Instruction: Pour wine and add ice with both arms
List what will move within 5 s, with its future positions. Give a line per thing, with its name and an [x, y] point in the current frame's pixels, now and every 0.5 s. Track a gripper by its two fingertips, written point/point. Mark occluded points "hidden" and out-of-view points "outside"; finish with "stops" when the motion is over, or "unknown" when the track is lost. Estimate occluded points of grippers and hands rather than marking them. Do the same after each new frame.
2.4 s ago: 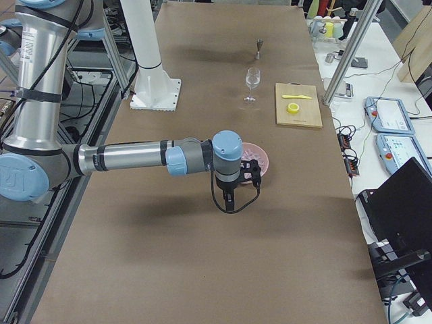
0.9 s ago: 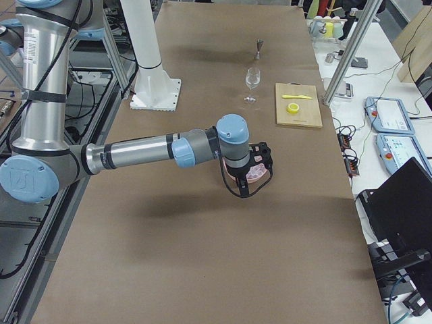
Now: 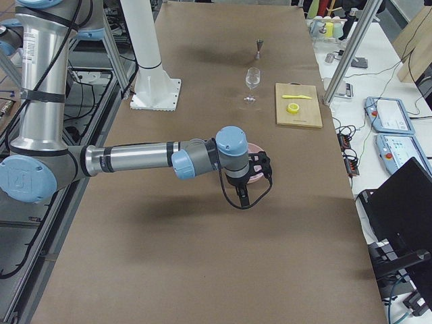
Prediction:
robot's left gripper: outside outside outside [262, 13]/[261, 20] [260, 20]/[261, 27] [259, 22]/[263, 29] [260, 26]/[264, 33] [260, 33]/[265, 40] [260, 36]/[264, 44] [259, 38]/[263, 46] [259, 40]/[263, 48]

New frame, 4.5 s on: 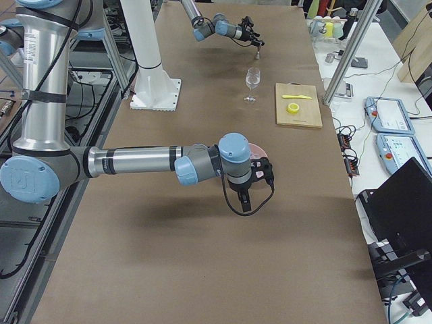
steel jigger: [259, 49] [259, 49] [259, 49] [259, 49] [259, 49] [259, 48] [257, 49] [253, 50] [250, 51] [247, 53] [244, 55]
robot's left gripper: [259, 38]/[263, 45] [259, 40]/[263, 48] [259, 44]/[263, 52] [260, 46]/[263, 53] [261, 49]/[263, 53] [261, 51]/[262, 53] [261, 52]/[262, 53] [259, 52]/[259, 54] [253, 56]/[252, 58] [250, 58]/[248, 59] [244, 61]/[242, 62]

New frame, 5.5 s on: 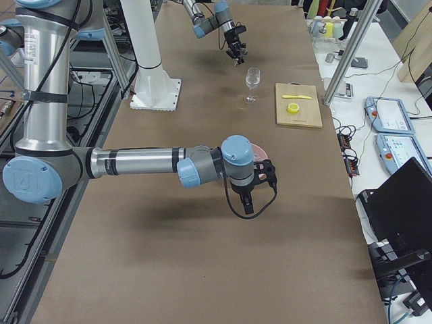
steel jigger: [241, 57] [243, 60] [244, 62] [244, 63] [244, 63] [244, 64] [245, 64] [245, 64] stops

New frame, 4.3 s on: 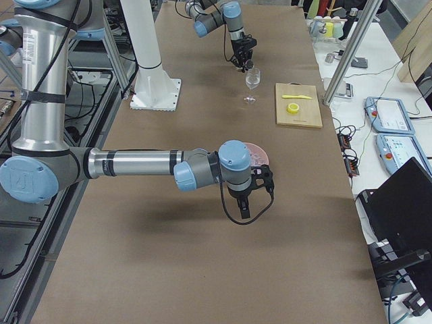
steel jigger: [247, 65] [248, 64] [249, 62] [250, 61] [252, 60] [254, 59] [255, 57] [256, 55] [254, 56] stops
robot's left gripper: [246, 72]/[244, 74] [248, 71]/[245, 72] [249, 68]/[246, 70] [249, 67]/[246, 69] [251, 66]/[248, 67] [254, 63]/[251, 65] [256, 59]/[253, 61] [257, 56]/[254, 58] [254, 57]/[250, 60] stops

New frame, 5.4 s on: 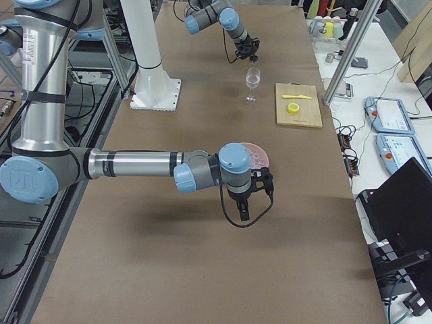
steel jigger: [252, 58] [255, 57] [259, 55] [266, 51] [266, 45] [264, 38] [261, 31] [261, 27] [260, 26] [256, 32] [253, 39]
robot's left gripper: [254, 57]/[251, 59] [255, 57]/[252, 59] [261, 55]/[257, 58] [268, 55]/[264, 57] [268, 51]/[265, 53] [260, 46]/[258, 48] [261, 38]/[260, 39] [263, 31]/[264, 33] [262, 29]/[263, 31] [259, 38]/[260, 39] [254, 44]/[255, 46]

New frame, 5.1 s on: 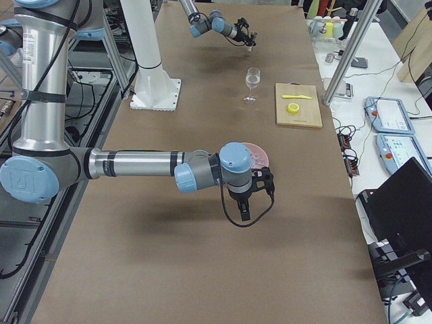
robot's left gripper: [254, 45]/[255, 46] [253, 45]/[254, 47] [253, 45]/[254, 47] [252, 44]/[254, 48] [250, 42]/[254, 49] [248, 38]/[251, 46] [249, 33]/[250, 42] [252, 20]/[250, 30] outside/[252, 8] outside outside

